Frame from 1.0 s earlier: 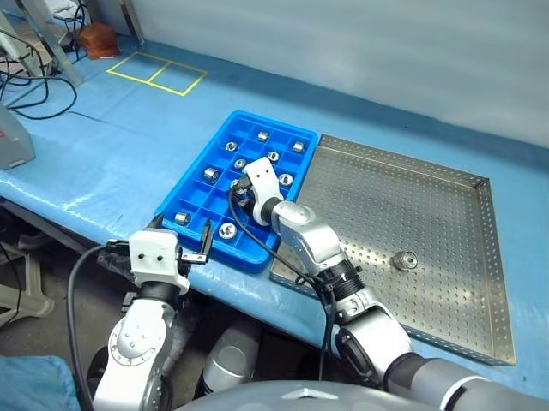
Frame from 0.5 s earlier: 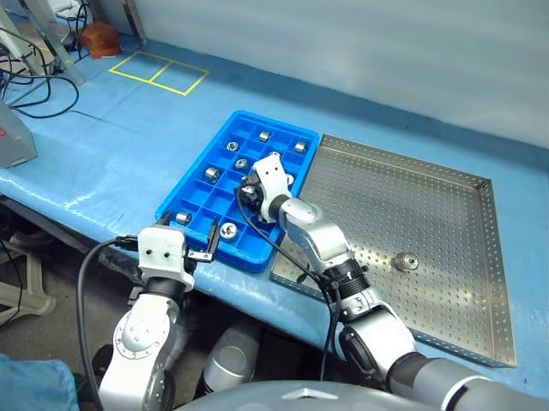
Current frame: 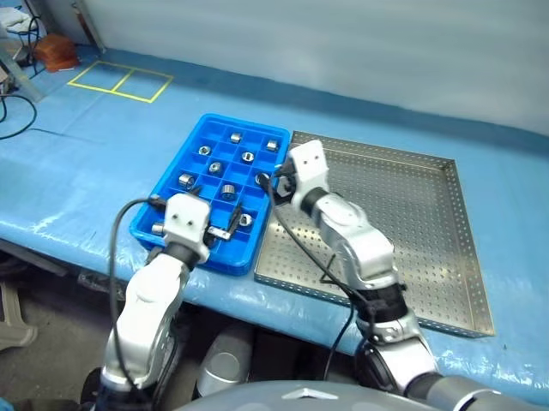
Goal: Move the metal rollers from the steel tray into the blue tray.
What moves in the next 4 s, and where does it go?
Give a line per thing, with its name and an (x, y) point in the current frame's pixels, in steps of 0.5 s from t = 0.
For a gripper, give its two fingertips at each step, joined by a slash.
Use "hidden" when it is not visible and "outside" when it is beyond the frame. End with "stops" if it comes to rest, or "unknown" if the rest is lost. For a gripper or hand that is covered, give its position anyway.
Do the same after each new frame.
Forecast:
metal roller: hidden (324, 224) (308, 218) hidden hidden hidden hidden hidden hidden
left gripper: (201, 186)/(241, 203) (269, 200)/(301, 213) (296, 210)/(325, 223) (269, 205)/(296, 214) (216, 192)/(240, 194) (160, 193)/(180, 192) (166, 188)/(193, 188) (172, 182)/(205, 185) (193, 187)/(230, 195)
right gripper: (261, 180)/(293, 166) (321, 188)/(359, 184) (334, 201)/(375, 200) (312, 204)/(352, 200) (280, 204)/(316, 194) (253, 204)/(287, 189) (267, 201)/(302, 189) (281, 199)/(316, 189) (294, 208)/(329, 197)

